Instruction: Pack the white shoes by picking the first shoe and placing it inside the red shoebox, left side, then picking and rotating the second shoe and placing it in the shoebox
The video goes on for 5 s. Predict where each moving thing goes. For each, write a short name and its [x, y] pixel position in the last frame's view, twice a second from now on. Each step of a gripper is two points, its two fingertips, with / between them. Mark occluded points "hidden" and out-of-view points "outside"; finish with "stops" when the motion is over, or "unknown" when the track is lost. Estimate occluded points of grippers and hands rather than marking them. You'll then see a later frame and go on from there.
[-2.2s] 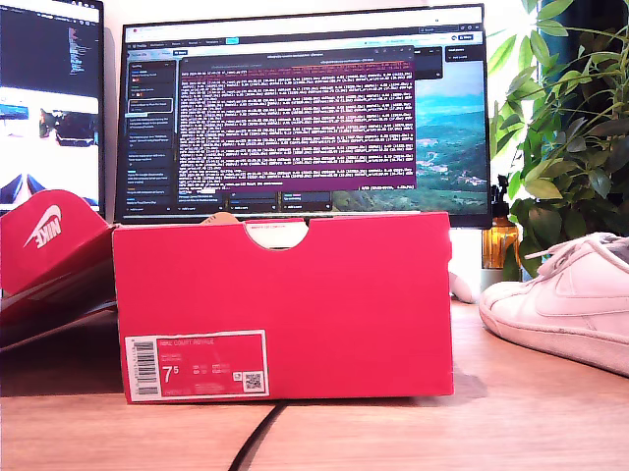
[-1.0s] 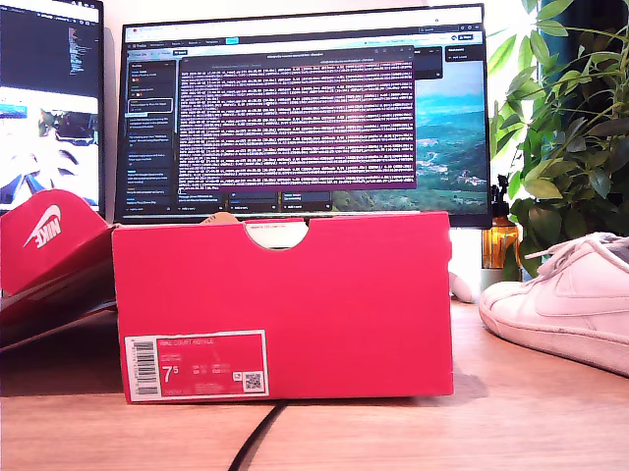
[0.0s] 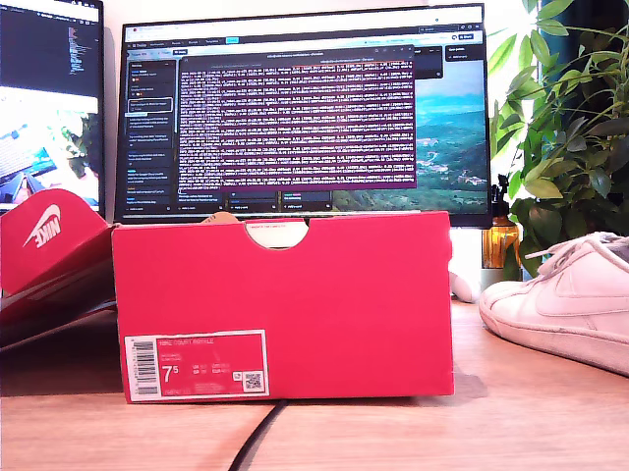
white sneaker: [578, 304] [578, 304] [578, 304] [578, 304] [579, 306] [581, 308] [563, 296] [471, 231] [379, 166] [305, 186] [265, 268]
left gripper: outside outside [59, 230]/[62, 223] [91, 281]/[95, 271] [109, 290]/[112, 280] [122, 286]/[123, 276] [132, 283]/[132, 273] stops
right gripper: outside outside outside [615, 204]/[627, 196] [609, 243]/[616, 225] [602, 292]/[601, 261] [573, 315]/[574, 275] [461, 232]/[496, 202] [348, 148]/[418, 130] [256, 168]/[335, 169] [225, 256]/[283, 268]

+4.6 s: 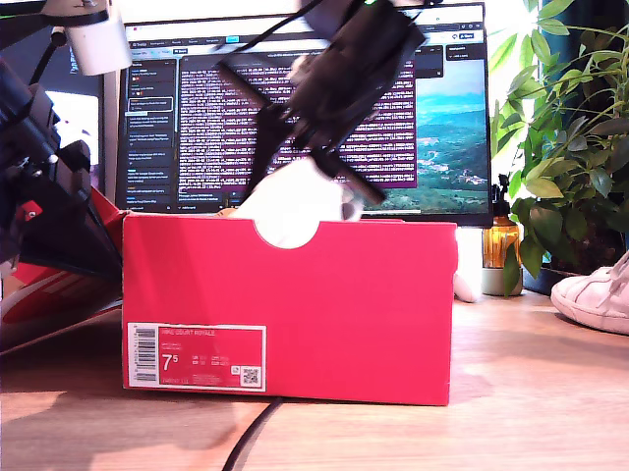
white sneaker: [295, 216] [258, 281] stops
white sneaker: [607, 296] [607, 296] [607, 296] [607, 296] [607, 296] [607, 296] [607, 296] [607, 296] [607, 296] [607, 296] [592, 295]
right gripper: [243, 203]/[316, 211] [221, 270]/[275, 283] [201, 240]/[252, 253] [246, 107]/[311, 154] [337, 102]/[399, 137] [434, 168]/[486, 167] outside outside outside outside outside

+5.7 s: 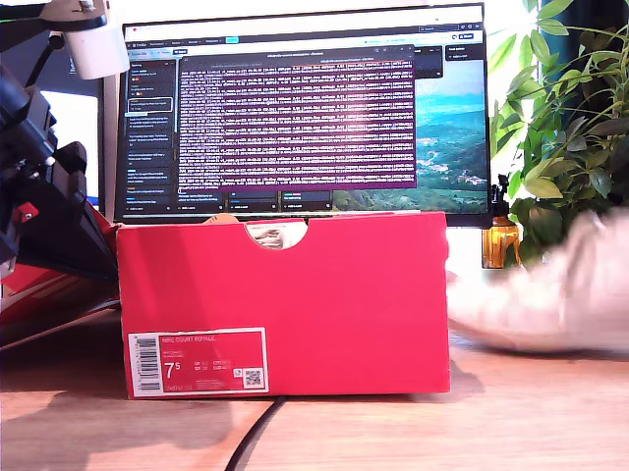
white sneaker: [564, 292] [498, 210] [432, 128] [376, 80] [357, 165] [351, 208] [354, 222] [347, 227] hidden hidden hidden
right gripper: outside outside outside [416, 55]/[431, 46] [384, 136]/[397, 129] [372, 182]/[384, 175] [374, 204]/[385, 196] [359, 202]/[369, 195] [347, 199]/[354, 196] [351, 192]/[355, 190] [365, 150]/[370, 148]

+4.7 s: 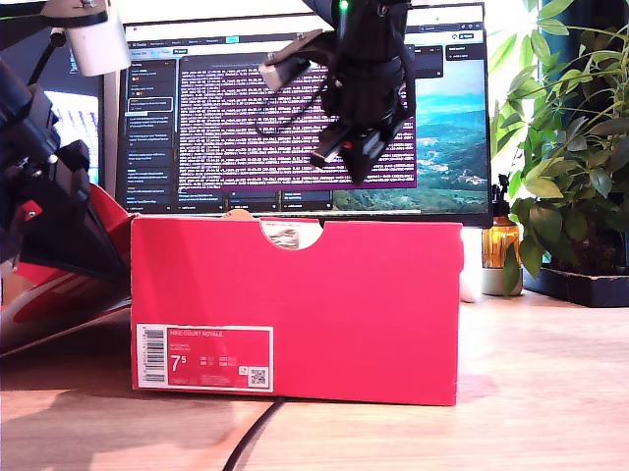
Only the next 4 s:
left gripper: [136, 282]/[136, 272] [124, 287]/[124, 277] [86, 277]/[88, 268] [95, 184]/[99, 177] [67, 135]/[73, 127] outside outside outside outside
right gripper: [356, 187]/[360, 185] [371, 126]/[376, 124] [442, 159]/[448, 157] [508, 192]/[515, 190] [551, 191]/[557, 189] outside outside outside outside

